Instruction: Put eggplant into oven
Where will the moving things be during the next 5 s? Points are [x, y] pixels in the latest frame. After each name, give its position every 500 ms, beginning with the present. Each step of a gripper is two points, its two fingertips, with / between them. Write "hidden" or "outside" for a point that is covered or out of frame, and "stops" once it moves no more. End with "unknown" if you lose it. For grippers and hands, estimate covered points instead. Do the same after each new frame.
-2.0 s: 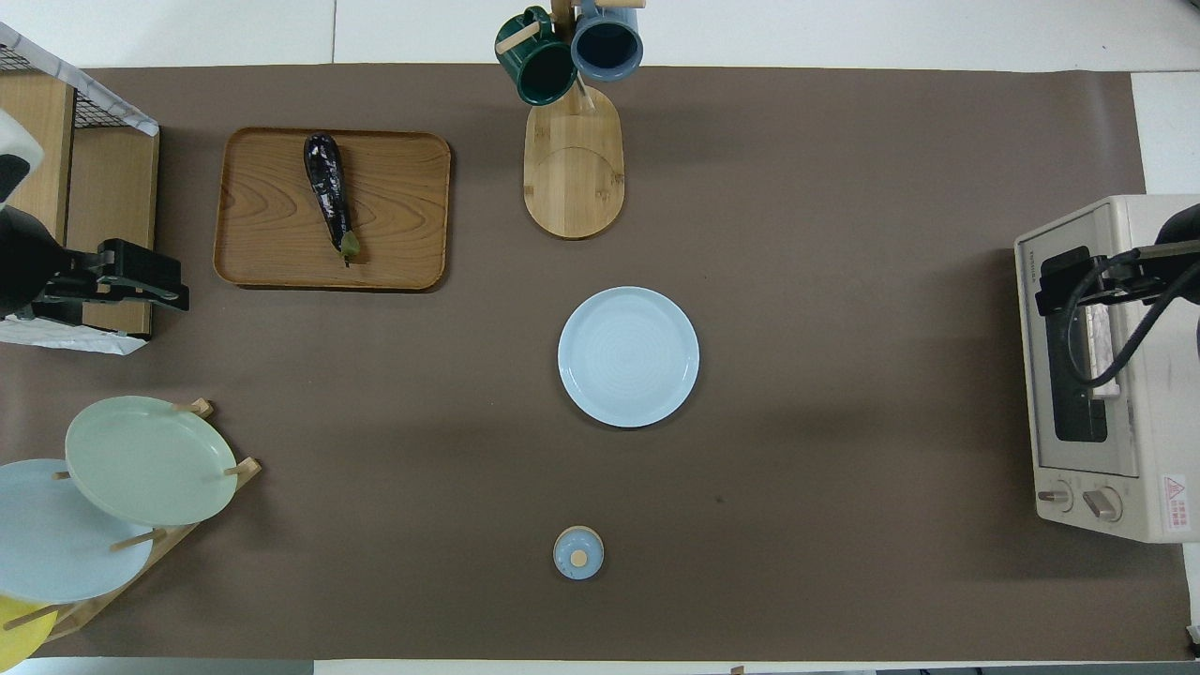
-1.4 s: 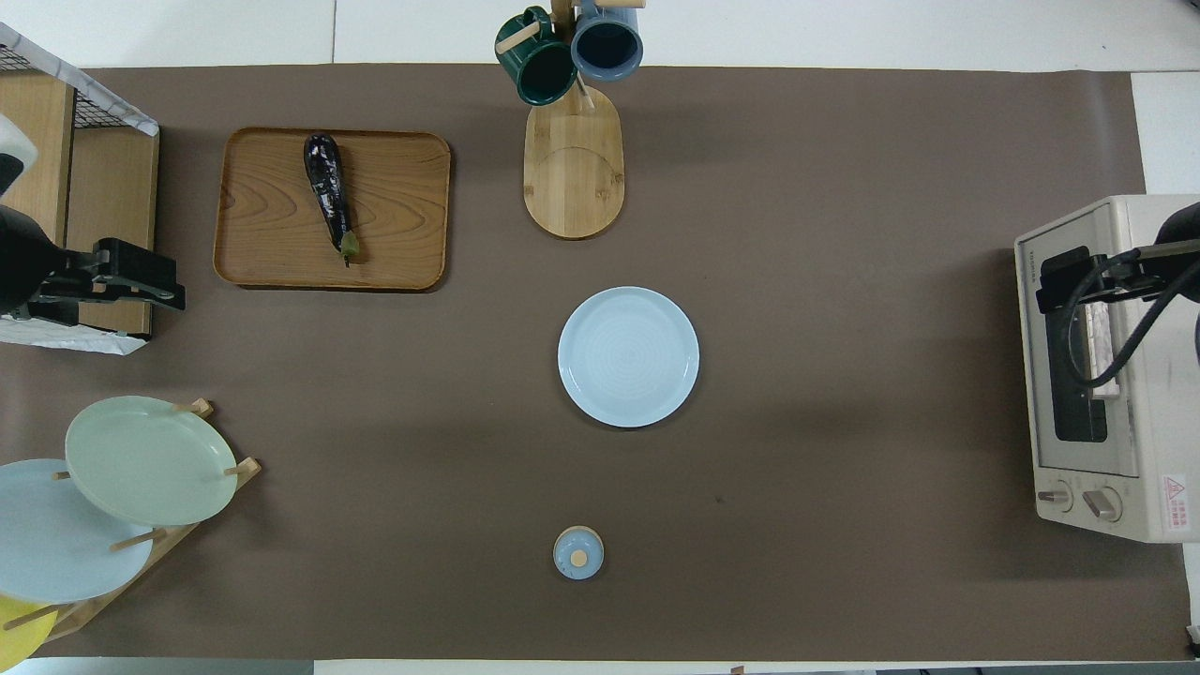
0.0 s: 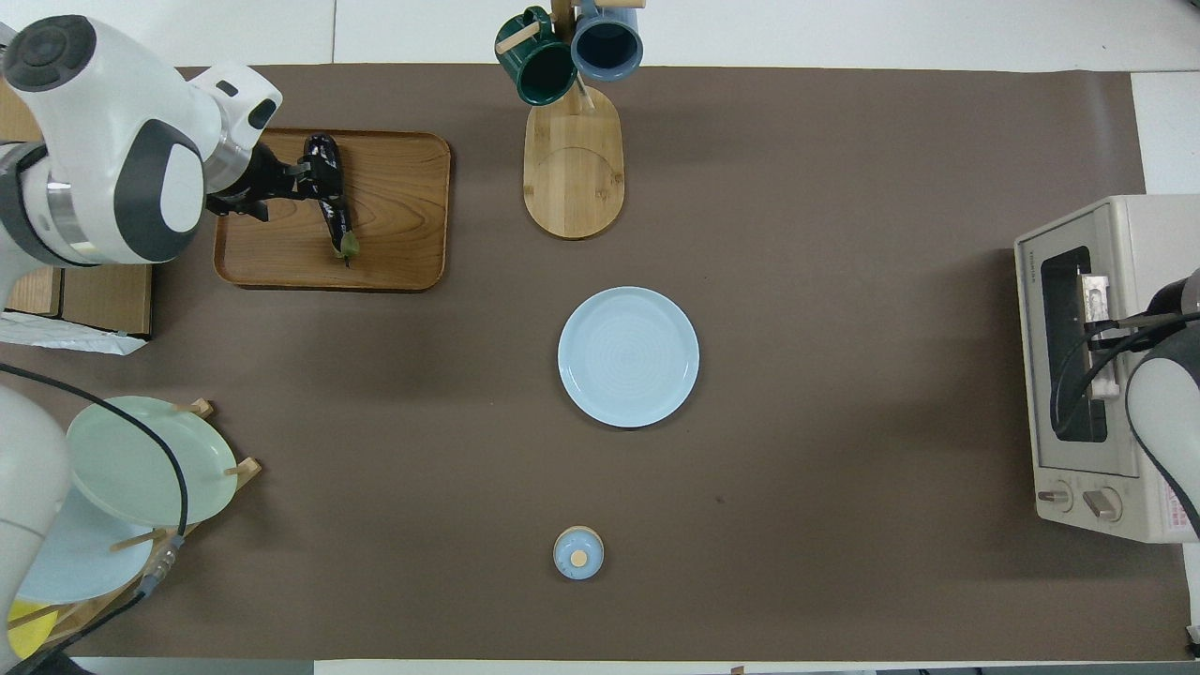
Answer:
dark purple eggplant: [330, 193] [330, 193] [330, 193] [330, 192] [328, 180] [426, 252] [574, 344] [617, 371] [627, 378] [622, 371] [621, 369]
oven door with glass window: [1076, 343] [1069, 343] [1038, 344] [991, 347] [981, 351] [972, 352] stops
robot's left gripper: [336, 197]/[270, 210] [345, 171]/[283, 182] [348, 175]/[294, 185] [343, 179]/[310, 184] [337, 161]/[308, 169] [433, 217]/[399, 228] [582, 301]/[550, 310] [642, 351]/[612, 355] [643, 344]/[598, 351] [571, 278]/[503, 299] [375, 191]/[299, 216]
robot's right gripper: [1110, 343]/[1109, 343] [1102, 342]/[1101, 342] [1035, 340]/[1034, 340] [935, 334]/[934, 334] [913, 338]/[912, 338] [900, 346]/[899, 346] [874, 342]/[874, 342] [906, 316]/[874, 317] [920, 313]/[846, 314] [865, 317]/[794, 319] [662, 336]/[586, 337]

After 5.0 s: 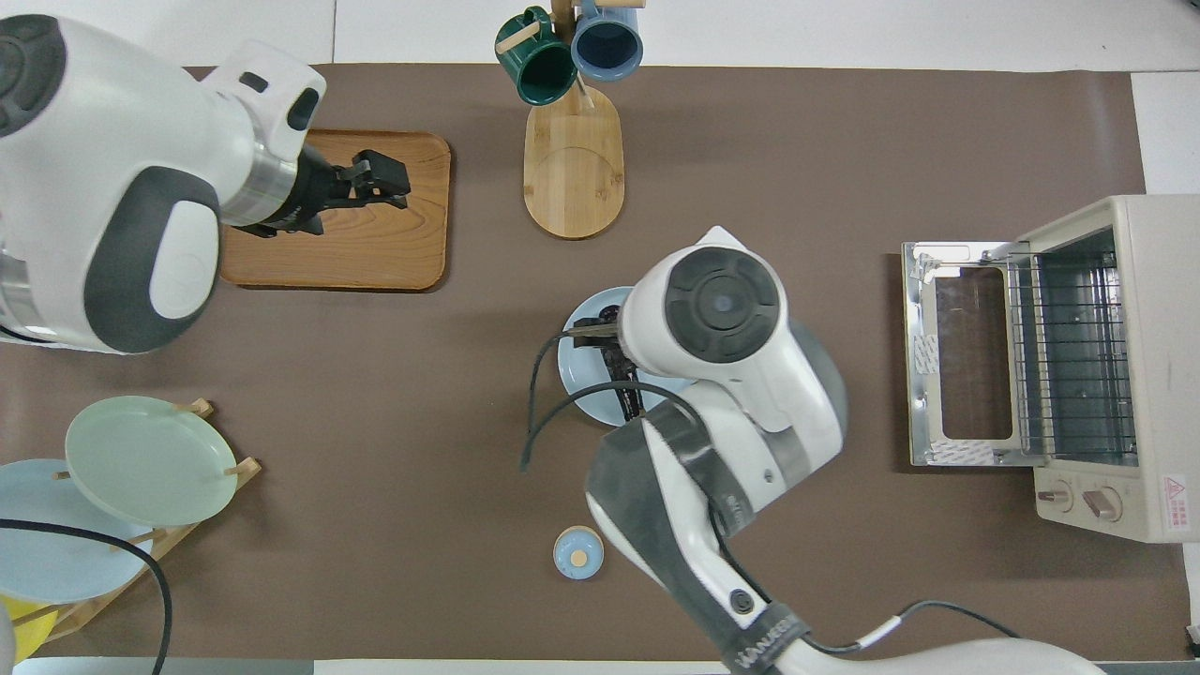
dark purple eggplant: [621, 369] [621, 369] [621, 369] [626, 371] [699, 328] hidden hidden hidden hidden hidden hidden
light blue plate: [628, 356] [628, 356] [628, 356] [631, 358] [694, 322] hidden hidden [1056, 332] [1056, 330] hidden [1080, 337]
robot's left gripper: [396, 195]/[320, 221] [249, 210]/[163, 223] [214, 273]/[118, 279] [202, 318]/[105, 324] [200, 327]/[103, 328] [188, 321]/[88, 323] [190, 321]/[90, 323] [179, 319]/[80, 323] stops
robot's right gripper: [683, 335]/[607, 337] [568, 344]/[512, 348] [576, 359]/[539, 362] [567, 367]/[565, 368] [603, 349]/[602, 350] [758, 283]/[756, 283] [923, 326]/[921, 326] [998, 343]/[995, 343] [991, 353]/[983, 354] [972, 335]/[948, 340] [892, 330]/[891, 330]

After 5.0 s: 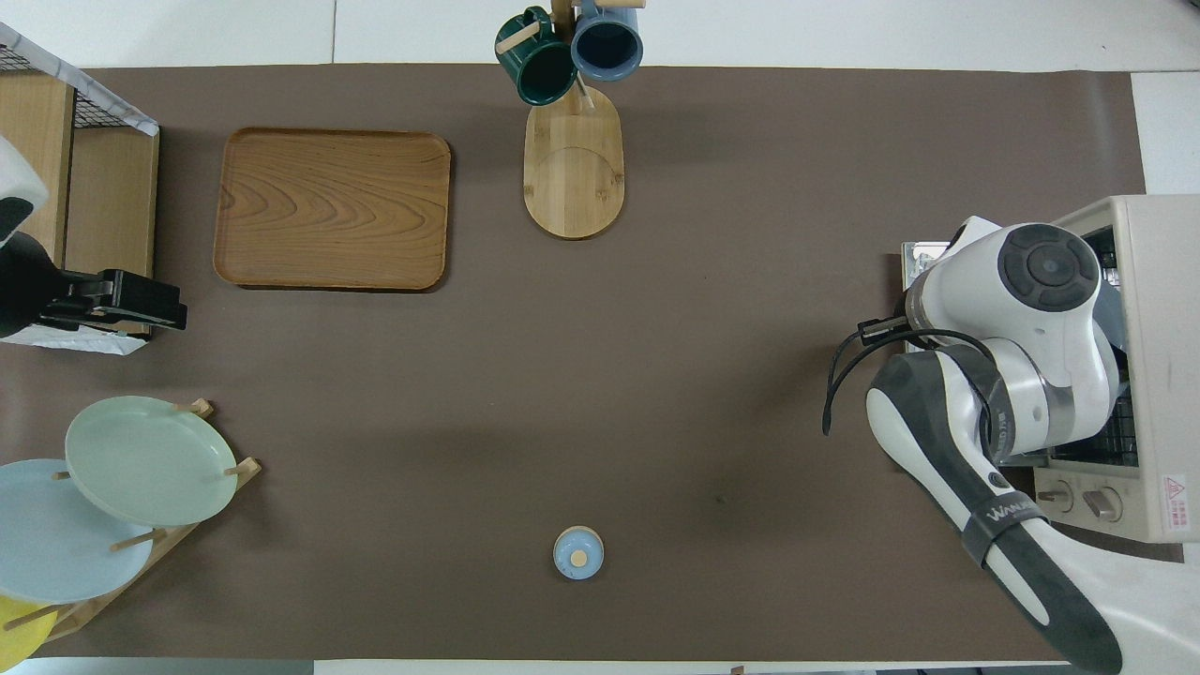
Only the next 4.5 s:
light blue plate: [1080, 337] [1080, 337] [1080, 337] hidden hidden [1106, 337] stops
oven door with glass window: [971, 352] [971, 352] [971, 352] [998, 347] [1054, 343] [1075, 343] stops
robot's right gripper: [892, 330]/[891, 330] [886, 344]/[886, 344] [896, 349]/[896, 349] [929, 339]/[928, 340] [1062, 318]/[1061, 318] [1105, 328]/[1089, 333] [1145, 313]/[1087, 328] [1156, 324]/[1059, 342] [1158, 325]/[1061, 340] [1163, 320]/[1064, 333]

